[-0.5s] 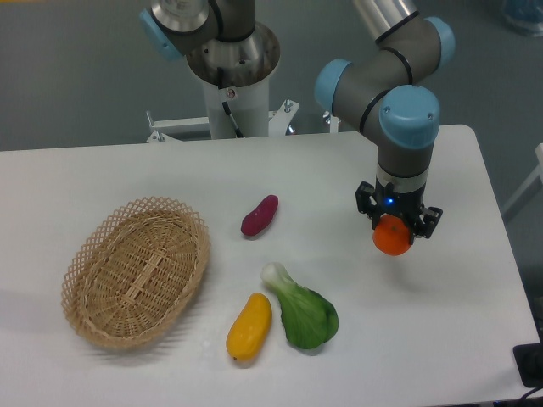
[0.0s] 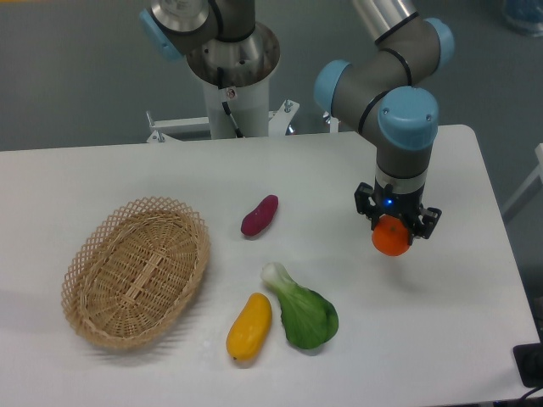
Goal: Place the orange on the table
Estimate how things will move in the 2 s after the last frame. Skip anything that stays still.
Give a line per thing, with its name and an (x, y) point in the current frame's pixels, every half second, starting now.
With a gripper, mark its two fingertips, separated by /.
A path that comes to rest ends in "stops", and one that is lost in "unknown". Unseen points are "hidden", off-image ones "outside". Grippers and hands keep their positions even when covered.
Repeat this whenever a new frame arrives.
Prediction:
orange: (391, 236) (367, 243) (332, 256) (323, 261) (325, 262)
gripper: (400, 238)/(387, 232) (377, 244)/(364, 239) (340, 258)/(326, 251) (336, 265)/(312, 252) (349, 268)/(312, 247)

